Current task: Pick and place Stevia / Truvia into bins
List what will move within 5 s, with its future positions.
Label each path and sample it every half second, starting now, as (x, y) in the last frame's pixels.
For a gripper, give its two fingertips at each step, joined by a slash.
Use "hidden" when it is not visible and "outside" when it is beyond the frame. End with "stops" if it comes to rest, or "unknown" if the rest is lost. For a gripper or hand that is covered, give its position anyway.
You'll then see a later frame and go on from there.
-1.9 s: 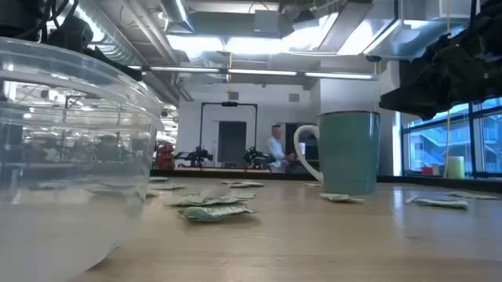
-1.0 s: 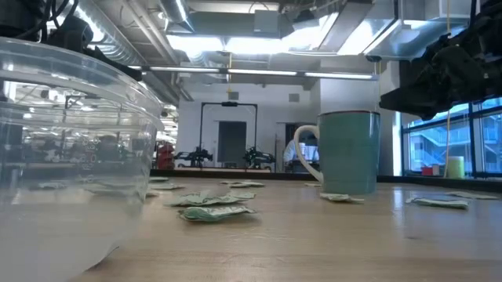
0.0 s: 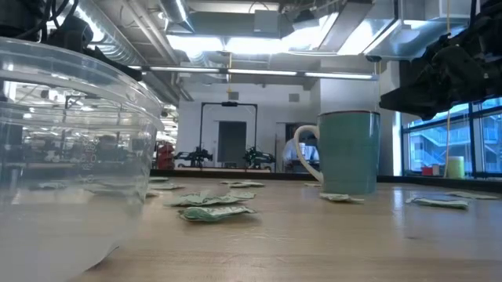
green and white Truvia packet: (217, 213) (217, 213) (217, 213) (217, 213) (217, 213) (217, 213) (217, 213) (217, 213) (217, 213) (219, 213) (218, 201)
robot's right gripper: (380, 100)/(379, 105) (380, 100)/(379, 105) (380, 100)/(379, 105) (380, 100)/(379, 105) (380, 100)/(379, 105) (380, 100)/(379, 105) (383, 21)/(381, 28) outside (266, 46)/(250, 51) (229, 145)/(212, 141) (236, 219)/(222, 210)

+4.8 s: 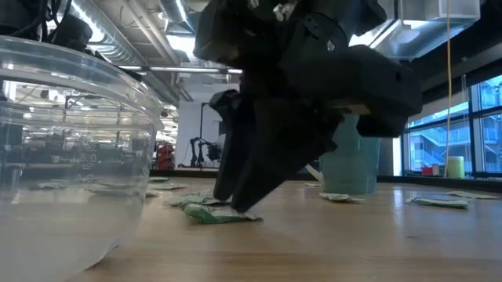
green and white Truvia packet: (221, 214) (214, 182) (207, 150) hidden (48, 73) (61, 96) (59, 163) (56, 231) stops
robot's right gripper: (235, 213)/(218, 201) (234, 218)/(228, 215) (215, 149)/(214, 149) outside (88, 94)/(88, 95) (101, 106)/(101, 106) (117, 22)/(117, 39) (237, 28)/(232, 34) (285, 23)/(281, 25) (272, 30)/(273, 33) (261, 22)/(262, 25)

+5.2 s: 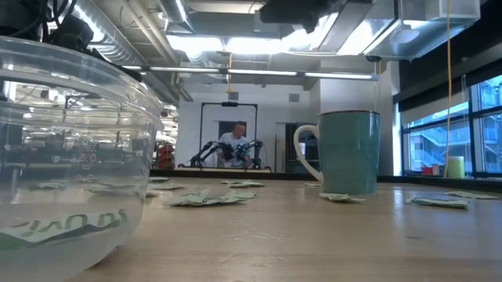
pale green Stevia packet: (191, 199) (191, 199) (191, 199) (191, 199) (191, 199) (191, 199) (191, 199) (183, 198) (177, 196) (174, 169) (150, 109)
robot's right gripper: (259, 10)/(260, 16) (251, 16)/(249, 24) (217, 86)/(215, 88) (199, 146)/(199, 145) (189, 147)/(189, 146) (186, 180)/(187, 177) (185, 179)/(186, 174) (186, 200)/(187, 196) (187, 212)/(188, 212) (180, 164)/(180, 164) (151, 61)/(151, 61)

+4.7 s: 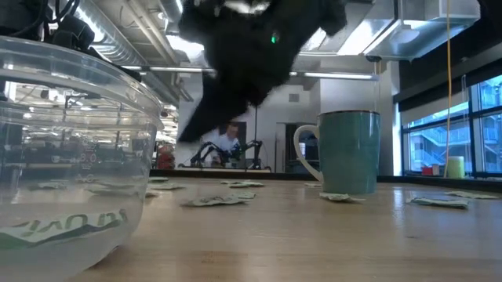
pale green Stevia packet: (173, 150) (134, 82) (96, 13) (40, 76) (39, 228) (39, 223) stops
robot's right gripper: (178, 141)/(178, 141) (135, 25)/(135, 25) outside (63, 52)/(65, 54) (68, 45)/(74, 54) (193, 150)/(192, 150) (203, 203)/(202, 201) stops

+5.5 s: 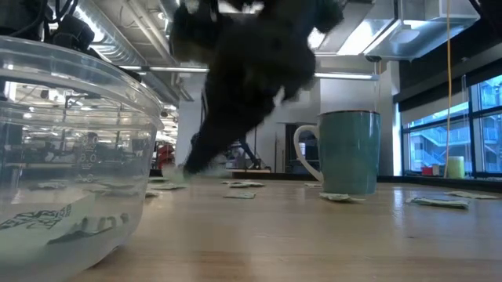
pale green Stevia packet: (39, 223) (39, 223) (39, 227) (38, 231) stops
pale green Stevia packet: (196, 173) hidden hidden hidden (38, 204) stops
robot's left gripper: (140, 80)/(139, 78) (140, 80)/(139, 78) (140, 80)/(139, 78) (140, 80)/(139, 78) (140, 80)/(139, 78) (140, 80)/(139, 78) (140, 80)/(139, 78) (140, 80)/(139, 77) (133, 80)/(125, 72) (131, 109)/(119, 104) (129, 158)/(111, 162)
robot's right gripper: (187, 168)/(187, 168) (132, 11)/(132, 13) (26, 55)/(27, 57) (24, 52)/(35, 68) (210, 36)/(206, 49) (364, 110)/(361, 110) (398, 120)/(398, 120) (441, 178)/(441, 178) (400, 173)/(399, 172) (388, 171)/(388, 170) (388, 171)/(388, 170)

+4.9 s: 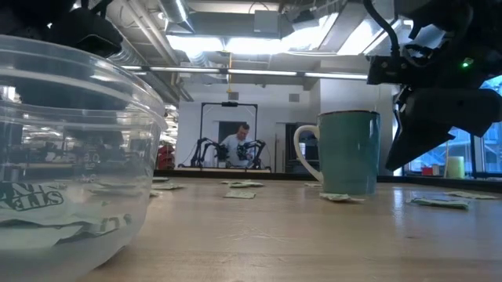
pale green Stevia packet: (124, 191) (123, 190) (122, 190) (157, 61) (93, 53) (58, 116) (56, 163) stops
pale green sweetener packet: (50, 186) (50, 186) (50, 186) (50, 186) (50, 186) hidden hidden hidden hidden hidden (138, 23)
robot's left gripper: (125, 144)/(107, 146) (121, 193)/(104, 198) (108, 202)/(104, 204) (145, 61)/(144, 61) (62, 37)/(60, 36) (68, 107)/(55, 104) (76, 50)/(58, 43) (65, 156)/(58, 158) (54, 185)/(49, 187) (60, 178)/(60, 178) (124, 33)/(124, 33)
robot's right gripper: (388, 171)/(388, 170) (386, 170)/(386, 170) (383, 170)/(383, 169) (383, 170)/(382, 169) (380, 168)/(380, 168) (379, 168)/(379, 168) (379, 168)/(379, 168) (374, 166)/(374, 166) stops

